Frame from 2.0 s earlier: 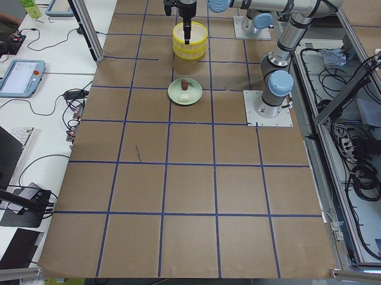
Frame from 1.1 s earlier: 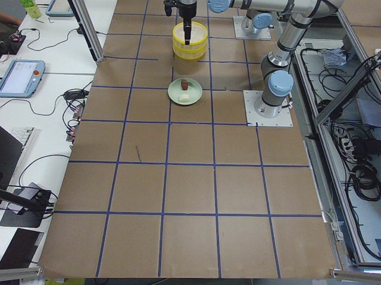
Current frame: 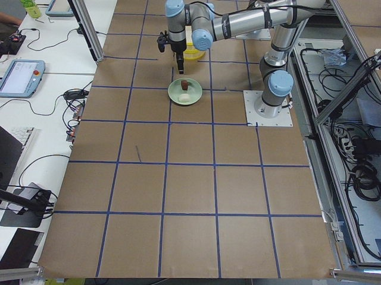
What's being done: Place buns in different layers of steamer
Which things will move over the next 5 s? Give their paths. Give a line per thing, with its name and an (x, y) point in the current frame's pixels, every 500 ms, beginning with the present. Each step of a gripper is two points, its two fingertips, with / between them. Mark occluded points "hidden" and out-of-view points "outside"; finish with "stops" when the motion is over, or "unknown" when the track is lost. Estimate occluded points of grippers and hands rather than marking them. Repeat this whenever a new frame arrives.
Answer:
white bun: (184, 97) (184, 97) (184, 97) (183, 97) (183, 96) (182, 89) (181, 74) (179, 61) (181, 59) (182, 53) (182, 44)
robot's left gripper: (182, 74)/(181, 63) (182, 90)/(181, 80) (180, 98)/(179, 87) (181, 100)/(180, 90) (184, 99)/(183, 95) (179, 93)/(179, 92) (177, 73)/(177, 72) (179, 62)/(178, 61) (179, 61)/(179, 60) (181, 52)/(181, 51) (181, 44)/(180, 43)
robot's right gripper: outside outside outside outside (188, 10)/(188, 2) (188, 21)/(188, 14) (188, 27)/(188, 22) (188, 25)/(188, 24) (188, 19)/(188, 18) outside outside

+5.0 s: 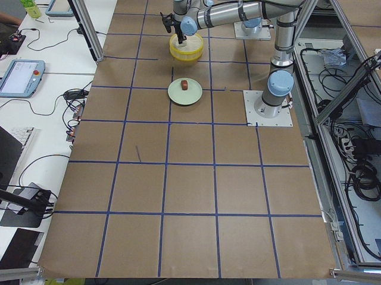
brown bun: (185, 85) (185, 85) (185, 85) (185, 85) (185, 85) (185, 85) (185, 85) (185, 85) (185, 85) (180, 79) (175, 73)
yellow steamer layer: hidden hidden hidden hidden hidden hidden (185, 26) (185, 29) (185, 33) stops
robot's left gripper: (181, 44)/(180, 43) (183, 40)/(182, 40) (186, 41)/(182, 34) (187, 42)/(182, 32) (178, 47)/(176, 36) (172, 71)/(173, 59) (183, 88)/(183, 76) (185, 89)/(184, 78) (185, 88)/(185, 80) (181, 83)/(181, 81) (175, 74)/(175, 73)
robot's right gripper: outside outside outside outside outside outside (184, 15)/(184, 15) (185, 22)/(185, 21) (183, 24)/(183, 23) stops

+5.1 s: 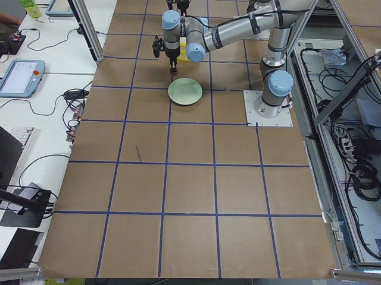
brown bun: (173, 71) (174, 62) (175, 52) (176, 41) (179, 30) (178, 29) (177, 32) stops
robot's left gripper: (174, 71)/(174, 70) (173, 64)/(173, 62) (174, 57)/(174, 56) (179, 38)/(178, 37) (181, 28)/(180, 27) (182, 31)/(178, 22) (180, 35)/(177, 23) (169, 48)/(170, 36) (175, 57)/(175, 45) (180, 55)/(180, 42) (182, 54)/(182, 42)
robot's right gripper: (185, 26)/(185, 25) (185, 26)/(184, 24) (182, 11)/(181, 4) outside stops

